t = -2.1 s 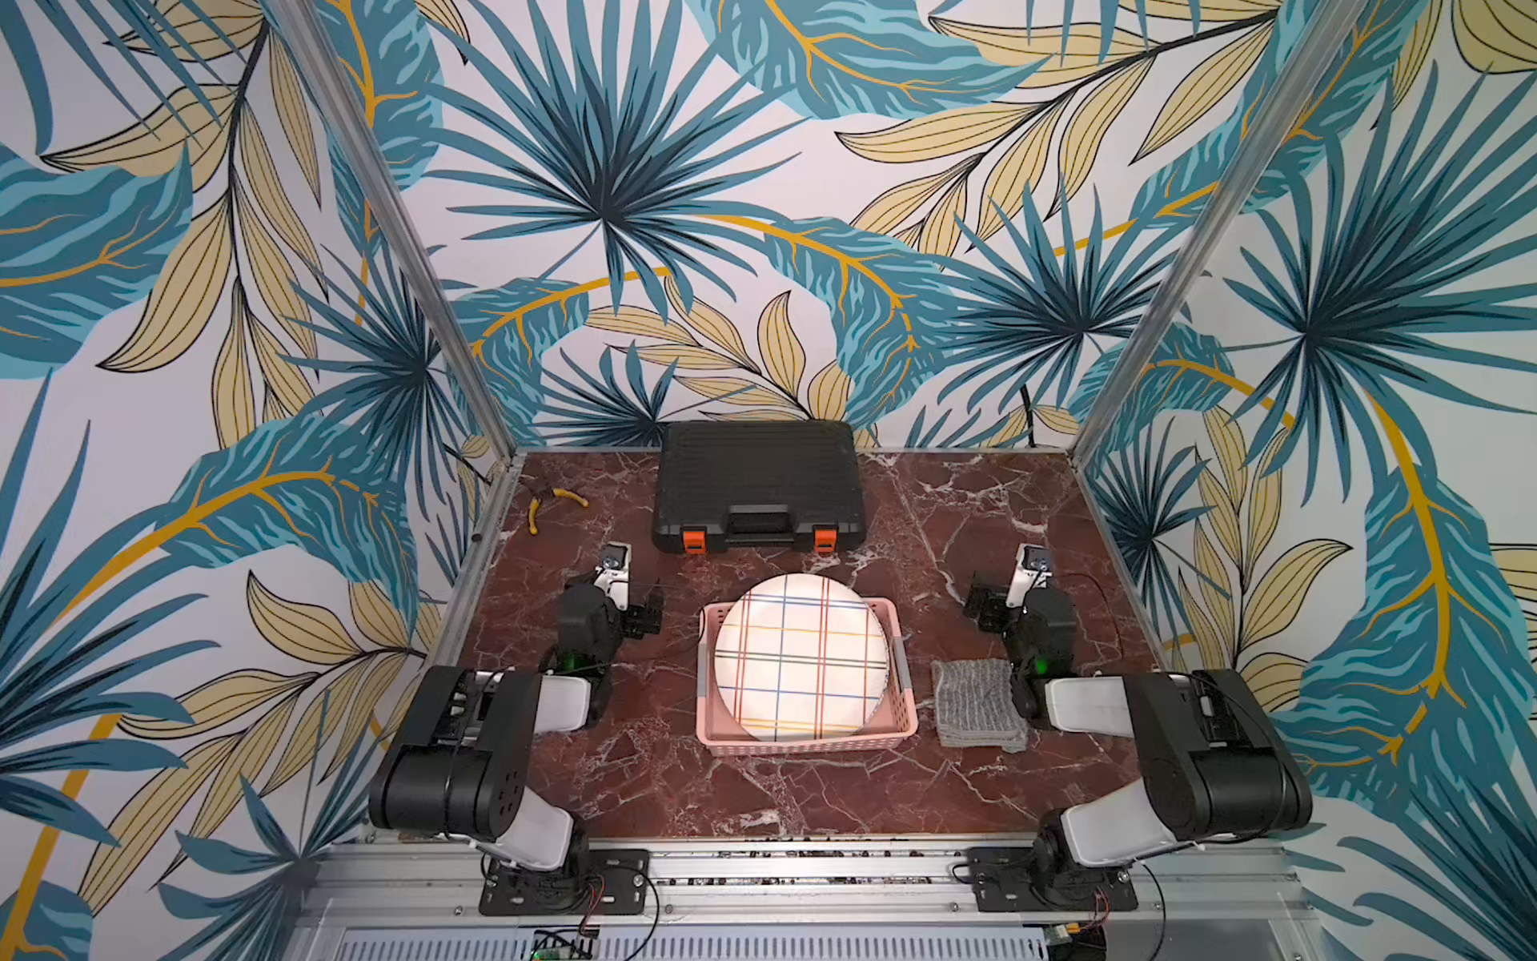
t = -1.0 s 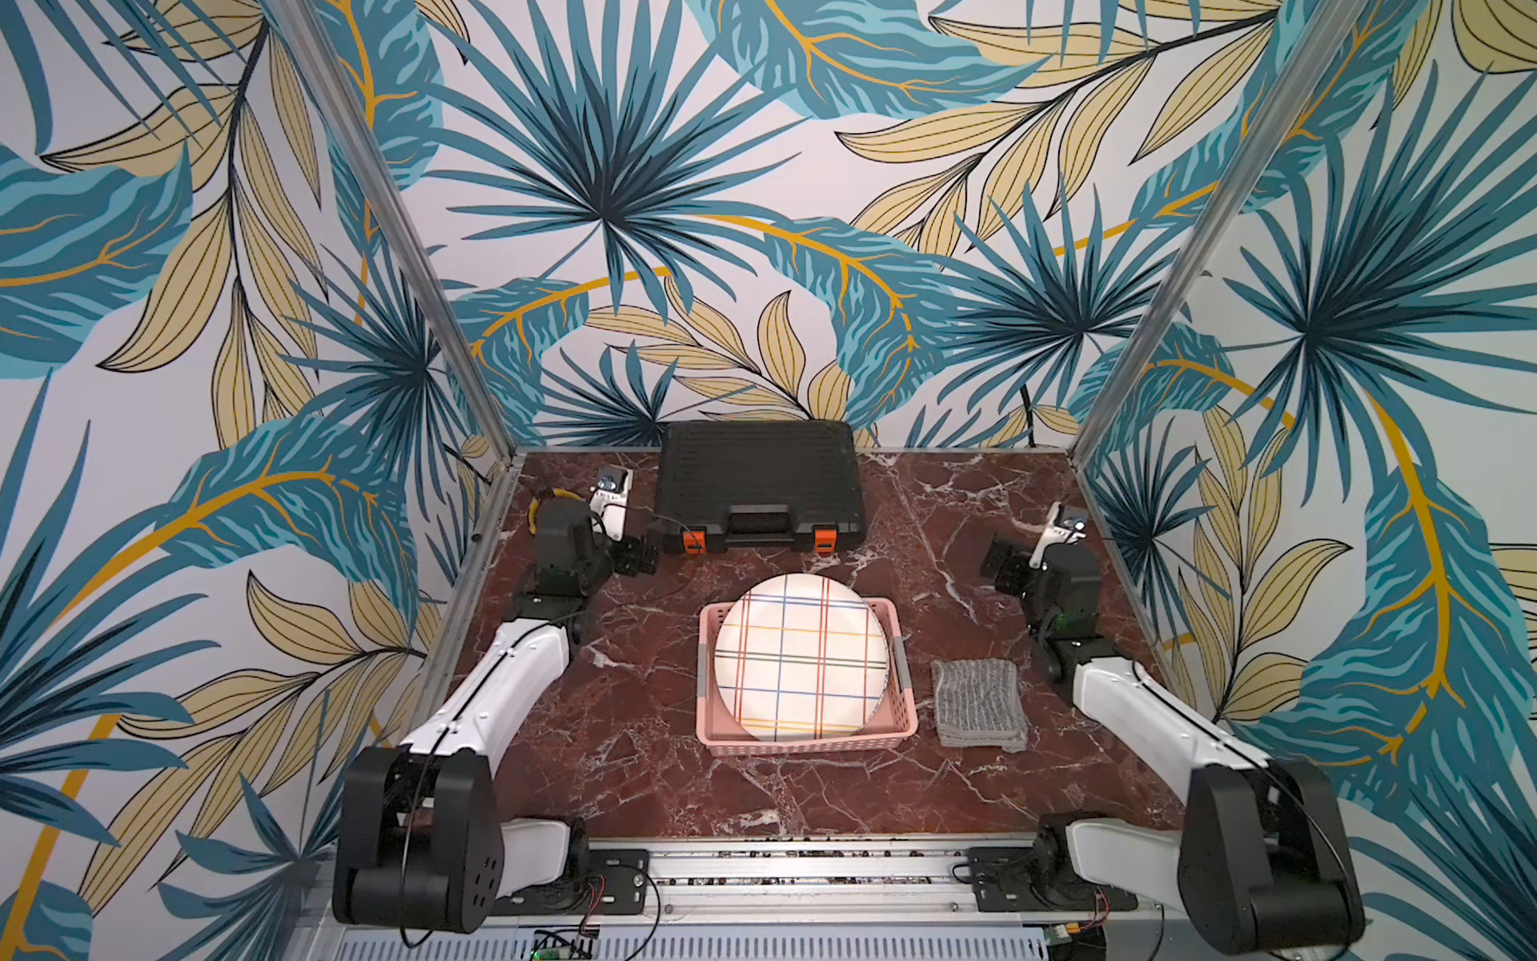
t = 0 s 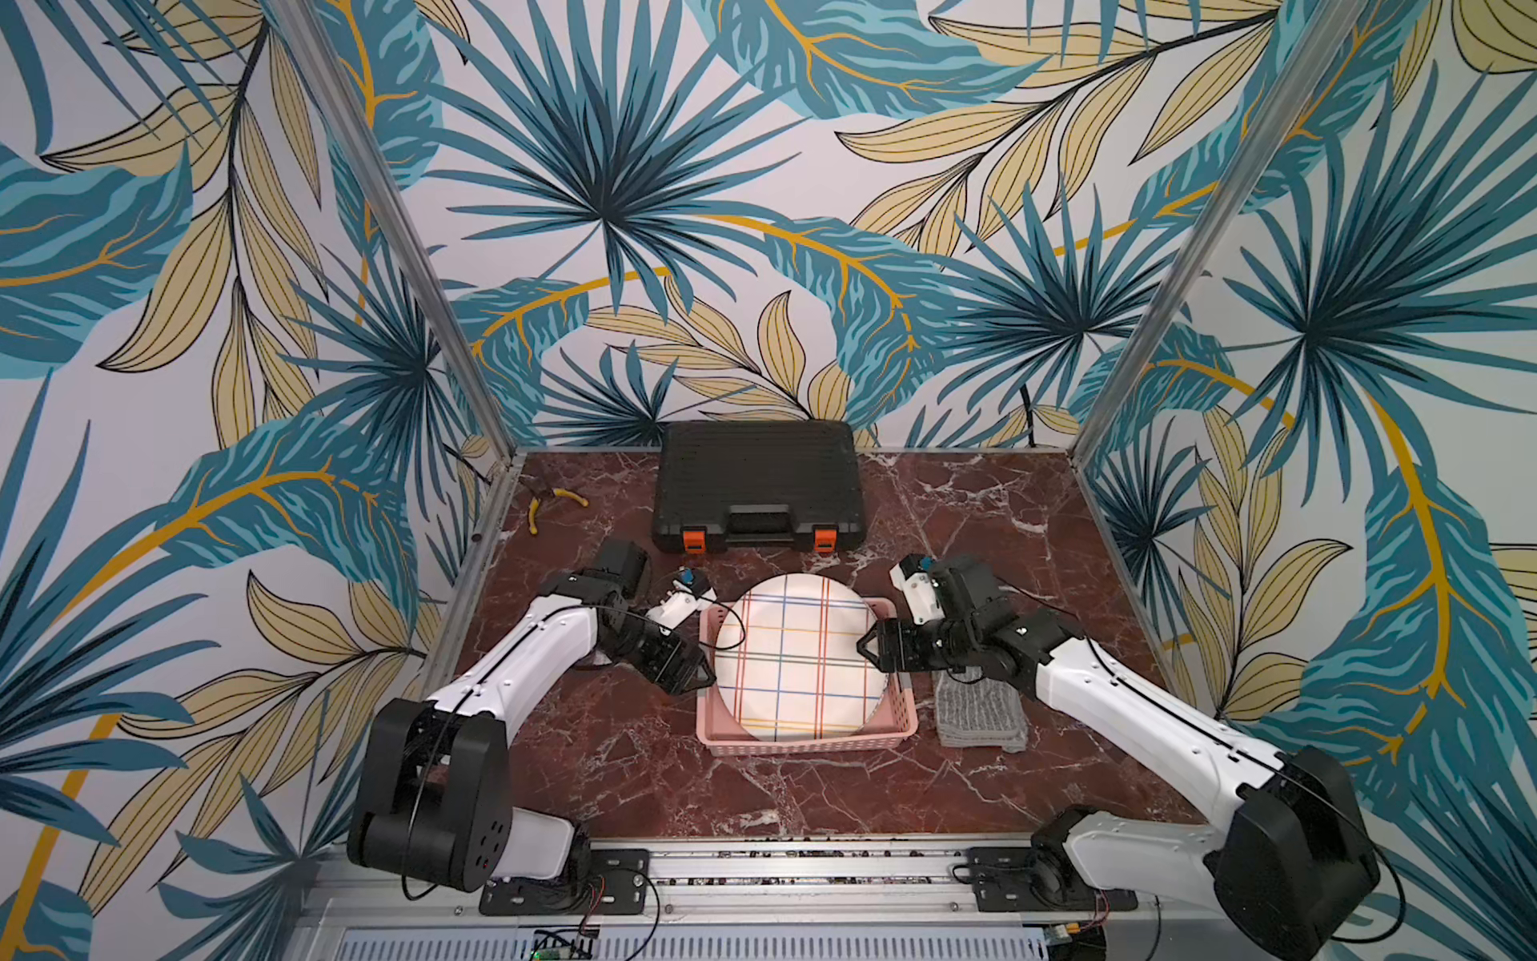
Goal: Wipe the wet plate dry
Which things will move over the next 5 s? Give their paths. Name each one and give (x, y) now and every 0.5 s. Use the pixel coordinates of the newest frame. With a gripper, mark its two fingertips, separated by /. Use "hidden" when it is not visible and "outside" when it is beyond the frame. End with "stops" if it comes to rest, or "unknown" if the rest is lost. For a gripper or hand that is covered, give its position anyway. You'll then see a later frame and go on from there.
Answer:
white plaid plate: (802, 656) (802, 656) (802, 656) (791, 663) (774, 670) (770, 673) (791, 637) (798, 613) (784, 608) stops
pink plastic basket: (807, 678) (807, 678) (807, 678) (796, 684) (784, 691) (766, 703) stops
robot's left gripper: (681, 657)/(714, 682) (686, 661)/(719, 685) (685, 662)/(719, 684) (687, 663)/(718, 682) (683, 665)/(714, 681) (681, 660)/(713, 677) (666, 599)/(709, 622) (690, 590)/(724, 611) (721, 602)/(724, 604) stops
robot's right gripper: (859, 646)/(896, 644) (852, 640)/(885, 634) (848, 641)/(876, 635) (839, 648)/(858, 643) (834, 647)/(842, 645) (819, 650)/(819, 649) (857, 608)/(858, 608) (869, 594)/(870, 593) (861, 587)/(861, 587) (907, 603)/(935, 612) (971, 682)/(1011, 704)

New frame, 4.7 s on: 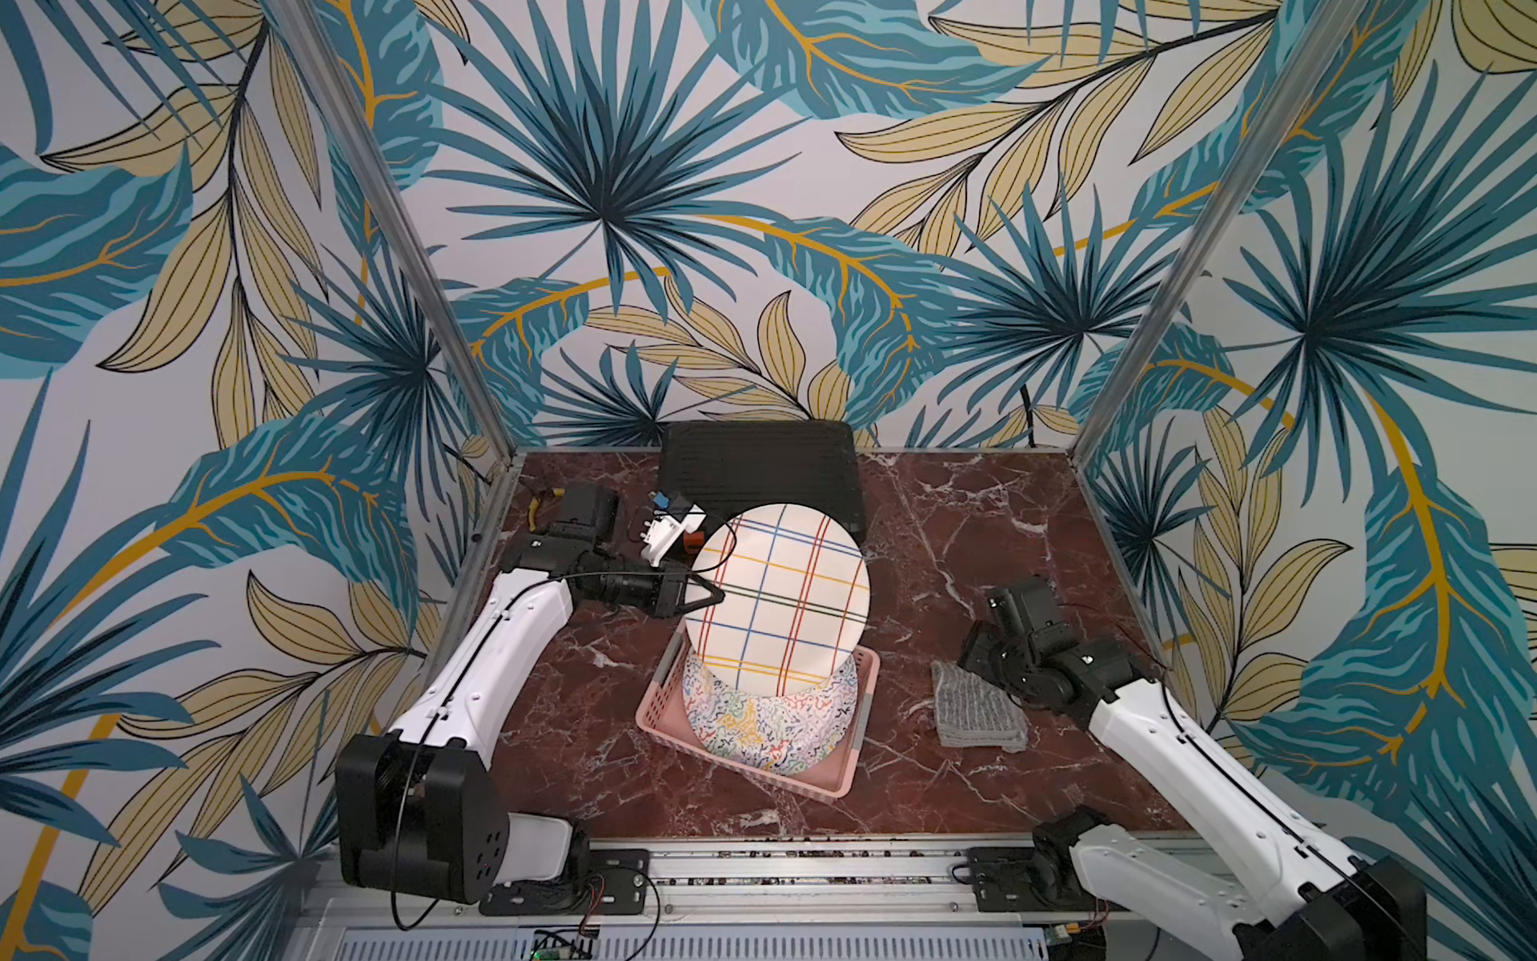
grey striped cloth: (980, 704) (980, 704) (978, 704) (969, 641) (858, 562) (799, 521) (787, 539) (817, 566) (761, 599) (761, 615) (701, 653)
robot's right gripper: (963, 645)/(998, 663) (964, 687)/(996, 705) (966, 690)/(983, 700) (971, 642)/(971, 642) (861, 529)/(861, 529) (827, 525)/(827, 525) (741, 534)/(742, 534) (834, 558)/(835, 558) (761, 598)/(762, 598) (770, 610)/(770, 610) (708, 645)/(709, 645)

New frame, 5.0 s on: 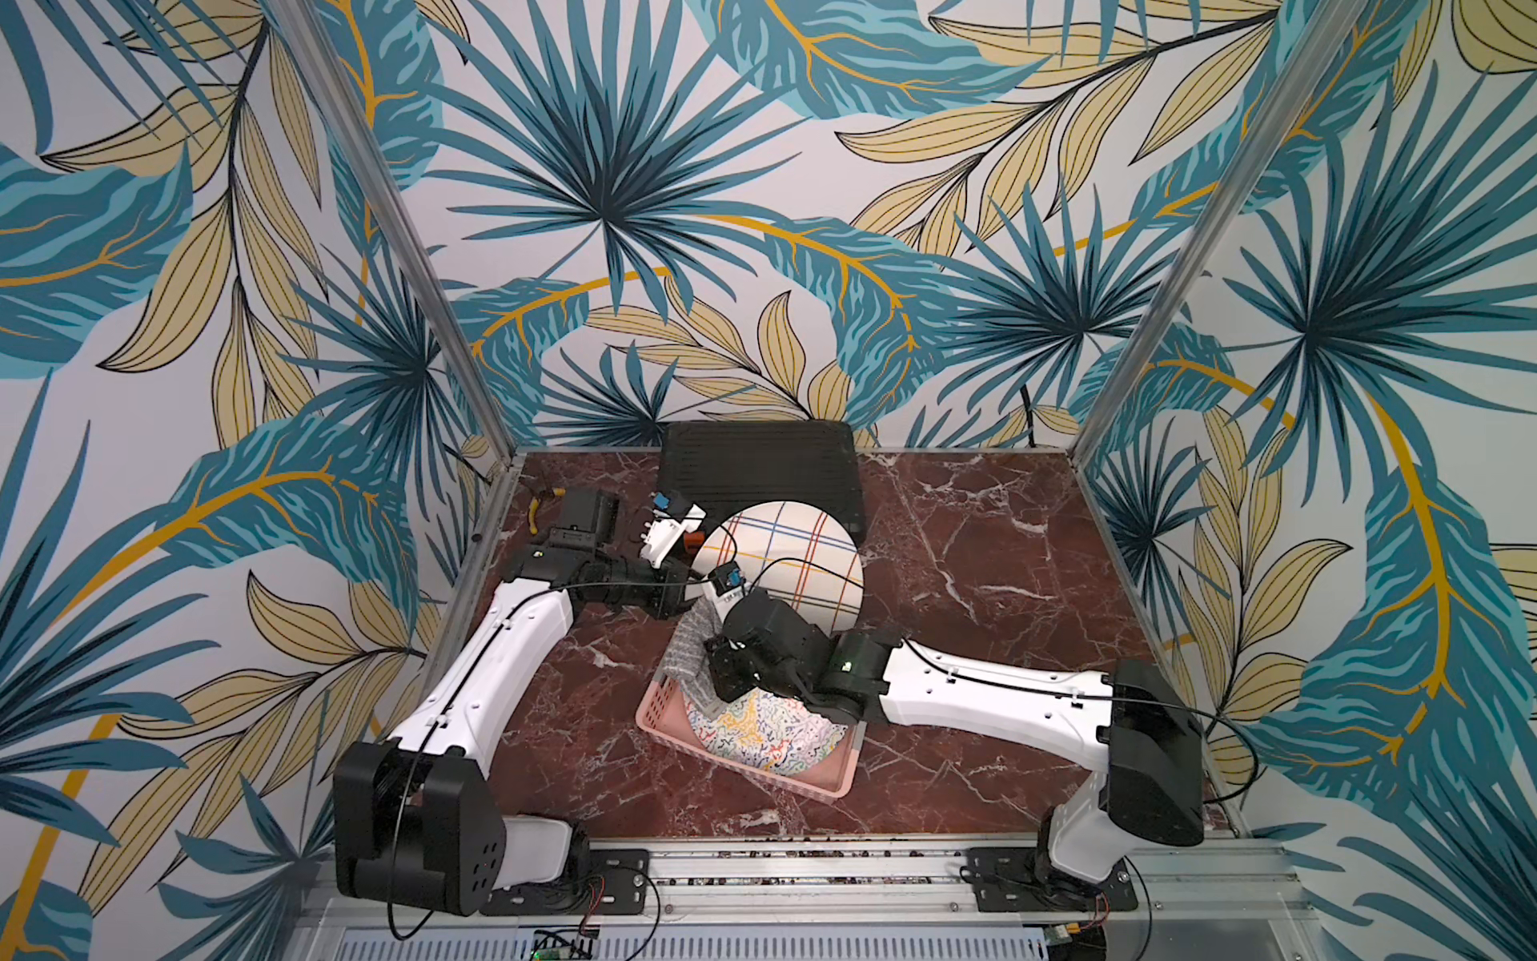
white plaid plate: (776, 593) (769, 589) (779, 601) (793, 634) (801, 650) (802, 646) (798, 634) (789, 611) (778, 569) (778, 543) (778, 541)
grey striped cloth: (701, 653) (803, 628) (891, 555) (864, 497) (778, 522) (775, 562) (804, 562) (832, 547) (860, 555) (860, 567) (853, 579)
robot's left gripper: (721, 592)/(722, 593) (719, 590)/(720, 591) (721, 599)/(722, 600) (735, 624)/(735, 626) (752, 634)/(753, 637) (757, 620)/(757, 622) (753, 613)/(753, 615) (733, 588)/(734, 590) (715, 541)/(716, 542) (714, 520)/(714, 520) (714, 520)/(714, 519)
robot's right gripper: (708, 645)/(709, 645) (802, 628)/(802, 628) (909, 569)/(909, 569) (884, 458)/(884, 458) (766, 520)/(766, 520) (757, 583)/(758, 583) (805, 561)/(805, 561) (835, 546)/(835, 546) (844, 547)/(844, 547) stops

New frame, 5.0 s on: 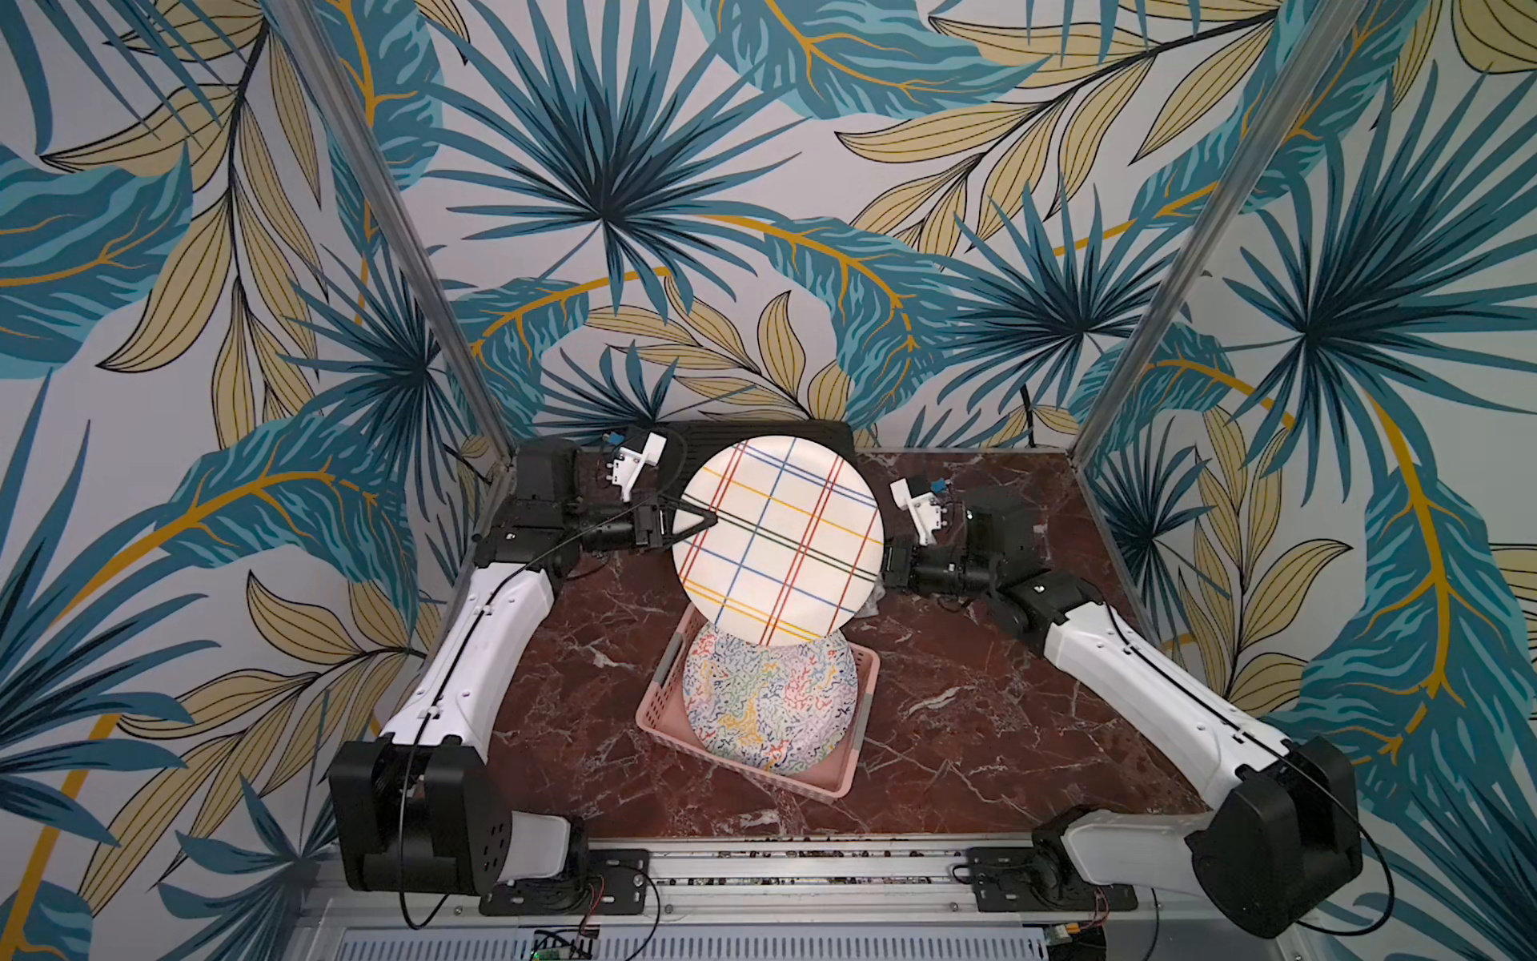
white plaid plate: (778, 541) (773, 522) (768, 510) (764, 501) (766, 498) (768, 501) (768, 511) (768, 521) (767, 525) (768, 528) (782, 540)
grey striped cloth: (853, 579) (834, 598) (799, 607) (758, 604) (707, 588) (671, 573) (702, 545) (861, 561) (938, 680) (947, 741) (949, 740)
robot's right gripper: (843, 559)/(844, 559) (828, 591)/(828, 591) (781, 607)/(782, 607) (759, 590)/(759, 590) (703, 571)/(704, 571) (673, 542)/(673, 542) (698, 548)/(698, 548) (859, 532)/(859, 532) (958, 681)/(959, 681) (914, 662)/(968, 674) (873, 575)/(898, 582)

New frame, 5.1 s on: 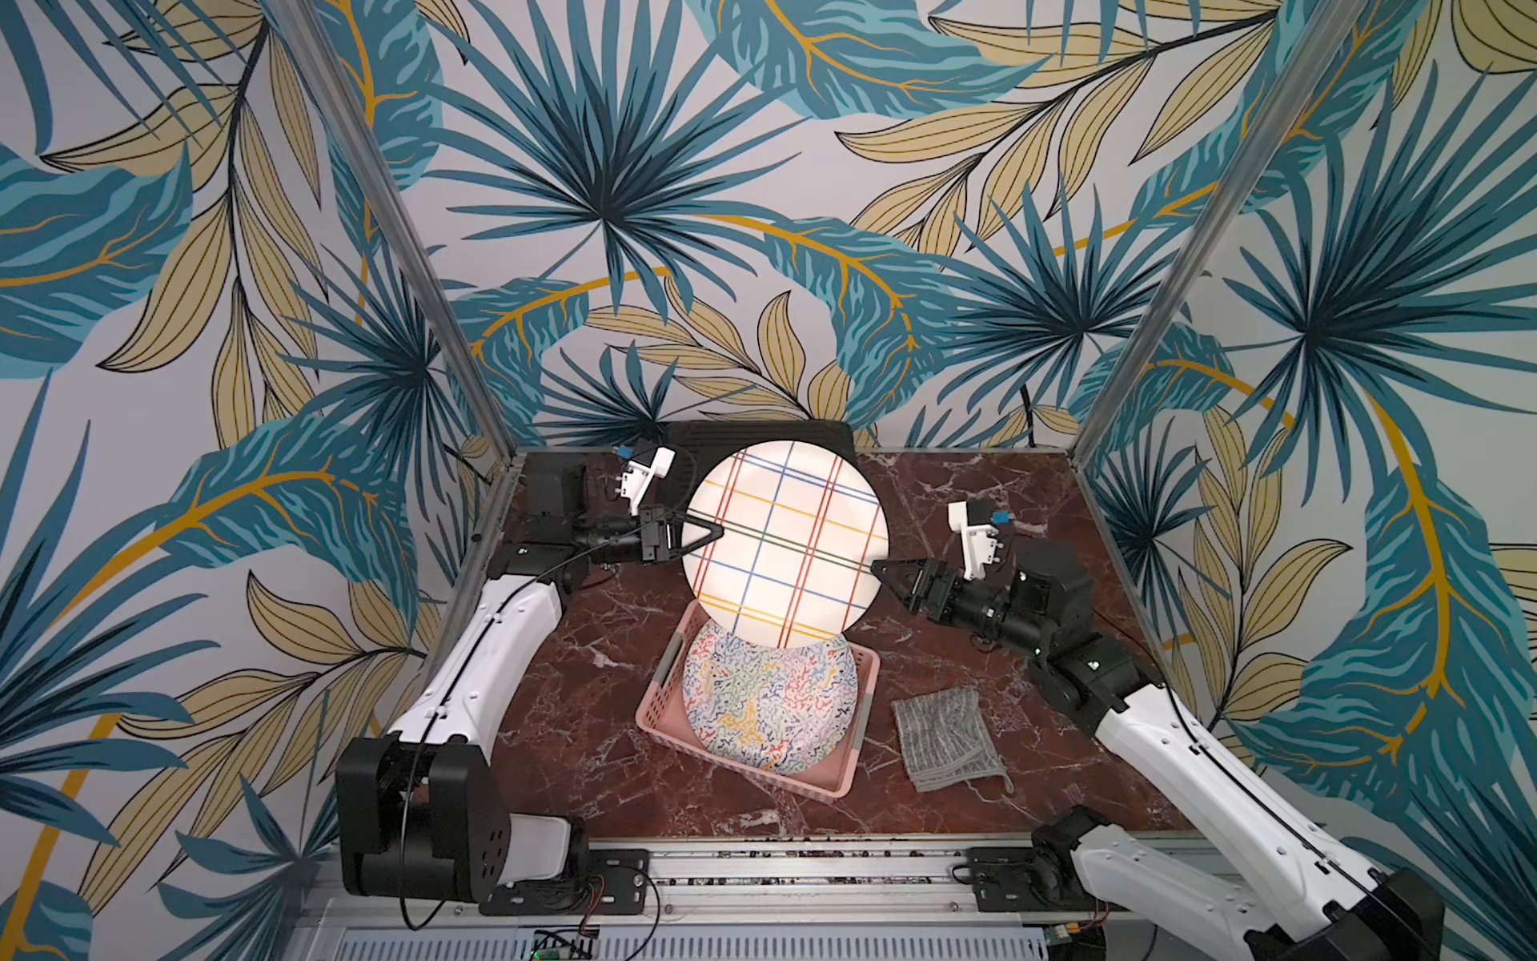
white plaid plate: (785, 543) (793, 541) (937, 504) (989, 530) (976, 512) stops
multicolour speckled plate: (771, 682) (771, 682) (771, 682) (771, 682) (771, 682) (771, 682) (771, 682) (771, 682) (771, 682) (770, 677) (774, 641)
robot's left gripper: (721, 533)/(721, 532) (724, 536)/(726, 535) (681, 517)/(713, 515) (666, 514)/(706, 514) (662, 514)/(703, 513) (661, 517)/(702, 516) (656, 518)/(699, 518) (658, 553)/(701, 564) stops
robot's right gripper: (873, 566)/(895, 572) (863, 545)/(863, 545) (987, 519)/(988, 521) (1022, 558)/(1022, 559) (1007, 531)/(1008, 532) (996, 543)/(998, 557) (997, 533)/(1015, 576) (842, 612)/(876, 618) (825, 672)/(861, 663) (813, 667)/(836, 661) (826, 625)/(827, 625)

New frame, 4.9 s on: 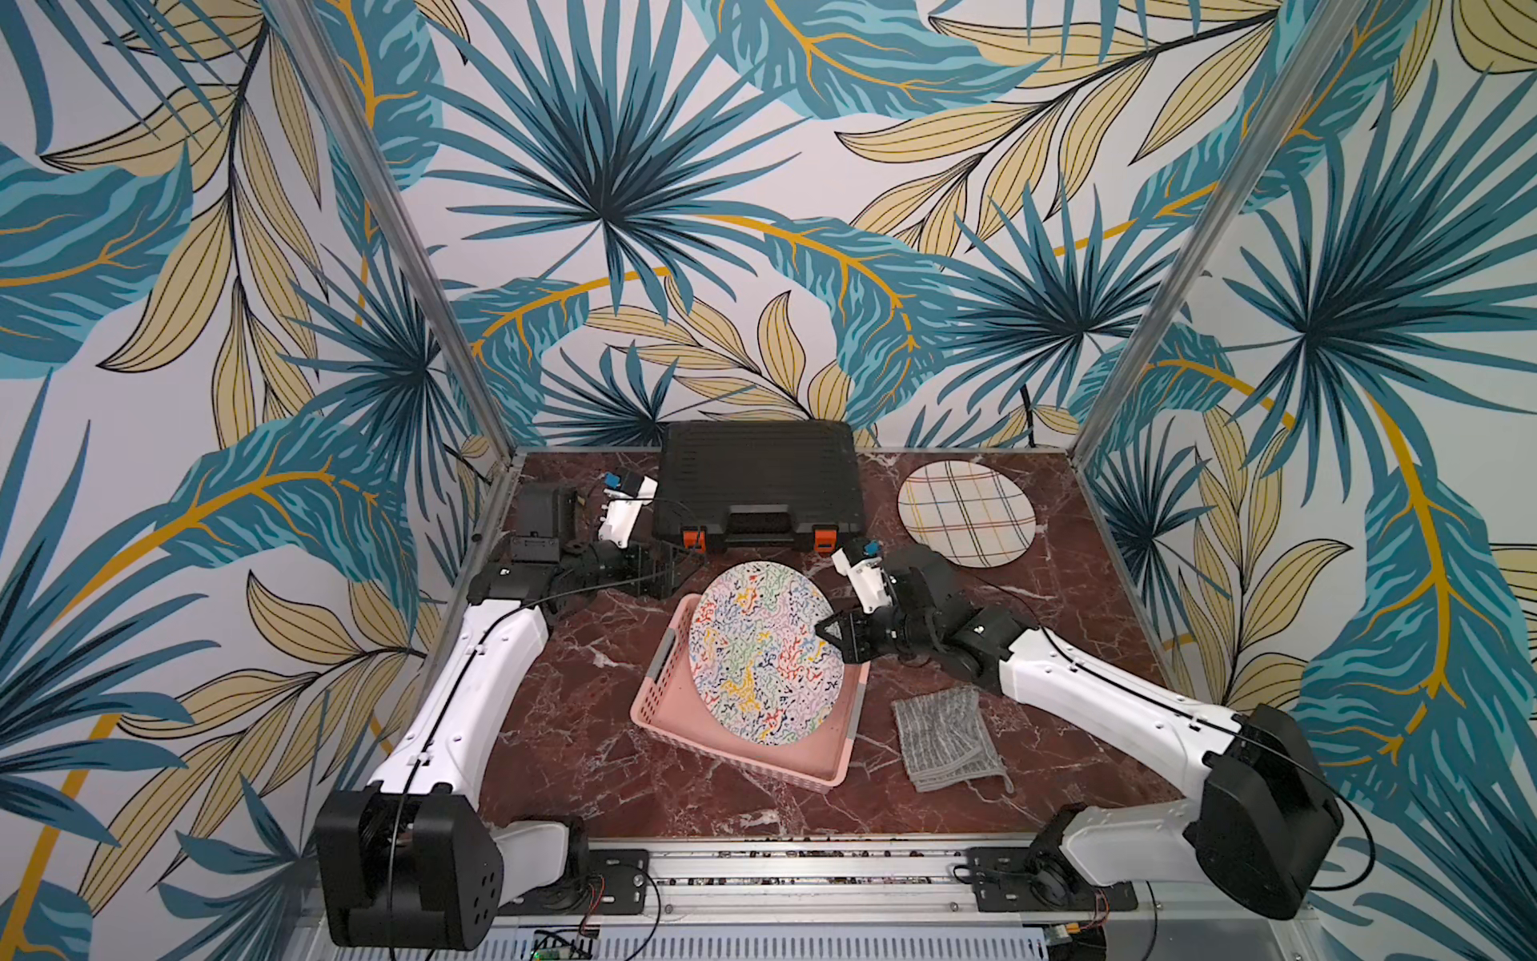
multicolour speckled plate: (766, 653) (807, 593) (789, 574) (776, 565) stops
grey striped cloth: (949, 740) (949, 740) (949, 740) (949, 740) (949, 740) (949, 740) (941, 736) (927, 639) (797, 518) (839, 510) (746, 528)
robot's left gripper: (661, 548)/(703, 560) (670, 550)/(708, 563) (701, 563)/(723, 574) (721, 576)/(722, 577) stops
robot's right gripper: (817, 630)/(818, 629) (872, 585)/(873, 585) (862, 566)/(863, 566) (851, 558)/(852, 558) (882, 579)/(906, 586) (922, 704)/(961, 714) (926, 733)/(943, 737) (926, 640)/(928, 640) (791, 502)/(792, 502) (851, 513)/(853, 513) (735, 505)/(737, 504)

